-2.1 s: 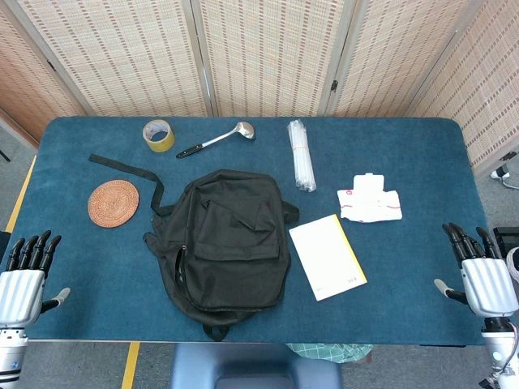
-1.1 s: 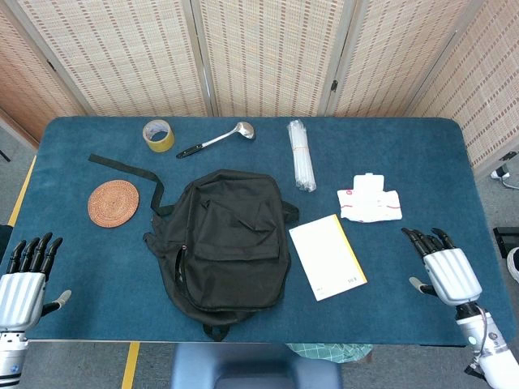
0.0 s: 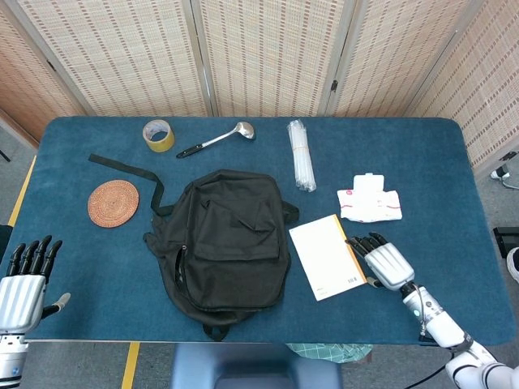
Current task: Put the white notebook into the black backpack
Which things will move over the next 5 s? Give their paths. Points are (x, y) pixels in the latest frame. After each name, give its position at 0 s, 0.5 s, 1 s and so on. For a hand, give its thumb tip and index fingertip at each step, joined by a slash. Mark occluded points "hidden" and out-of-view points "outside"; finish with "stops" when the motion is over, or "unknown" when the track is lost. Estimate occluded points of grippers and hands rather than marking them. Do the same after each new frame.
white notebook: (328, 257) (321, 254) (313, 251) (303, 246) (298, 241) (292, 239) (291, 237) (296, 233) (306, 229) (336, 225) (356, 206)
left robot hand: (69, 294)/(61, 241) (68, 296)/(59, 242) (67, 295)/(58, 242) (67, 294)/(59, 241) (70, 293)/(62, 240) (69, 294)/(60, 241) (67, 294)/(59, 243) (70, 292)/(64, 242) (76, 289)/(72, 239) (117, 278)/(129, 232) (172, 288)/(197, 250)
right robot hand: (367, 279)/(346, 241) (358, 279)/(335, 241) (347, 277)/(327, 245) (332, 274)/(317, 249) (322, 270)/(307, 252) (312, 270)/(292, 250) (309, 268)/(292, 251) (313, 261)/(300, 246) (321, 251)/(311, 237) (365, 232)/(353, 212) (385, 220)/(377, 198)

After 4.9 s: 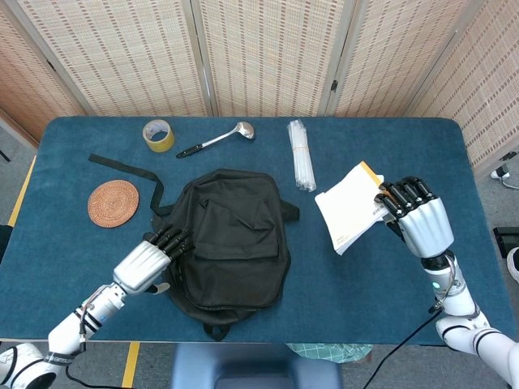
white notebook: (355, 207) (364, 204) (365, 206) (366, 207) (367, 208) (364, 211) (345, 232) (312, 265) (266, 280) (238, 281) (234, 282)
left robot hand: (169, 285)/(193, 246) (196, 303)/(226, 270) (201, 317)/(233, 282) (212, 313)/(238, 278) (220, 301)/(236, 267) (225, 281)/(228, 256) (224, 232)/(222, 213) (228, 193)/(224, 177) (231, 187)/(227, 173) (228, 183)/(224, 170) (224, 185)/(220, 172)
right robot hand: (384, 220)/(376, 199) (393, 219)/(384, 196) (393, 220)/(384, 197) (395, 221)/(386, 198) (394, 221)/(386, 199) (394, 224)/(385, 201) (384, 245)/(372, 220) (358, 270)/(342, 245) (300, 271)/(287, 255) (261, 272)/(249, 261) (253, 290)/(243, 280)

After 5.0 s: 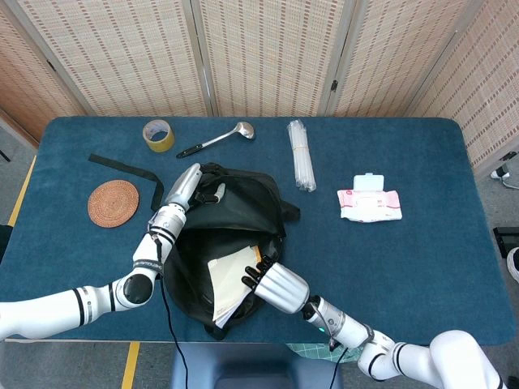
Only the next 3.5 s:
white notebook: (234, 283) (234, 271) (232, 255) (231, 242) (230, 240) (233, 245) (233, 245) hidden
left robot hand: (224, 185)/(220, 172) (222, 188)/(217, 174) (222, 190)/(217, 175) (223, 190)/(218, 176) (221, 190)/(217, 176) (220, 190)/(217, 177) (223, 208)/(217, 188) (208, 214)/(200, 183)
right robot hand: (253, 290)/(243, 280) (251, 290)/(242, 280) (242, 274)/(234, 263) (239, 263)/(231, 252) (238, 262)/(226, 250) (238, 273)/(215, 250) (281, 277)/(264, 256) (341, 266)/(319, 237)

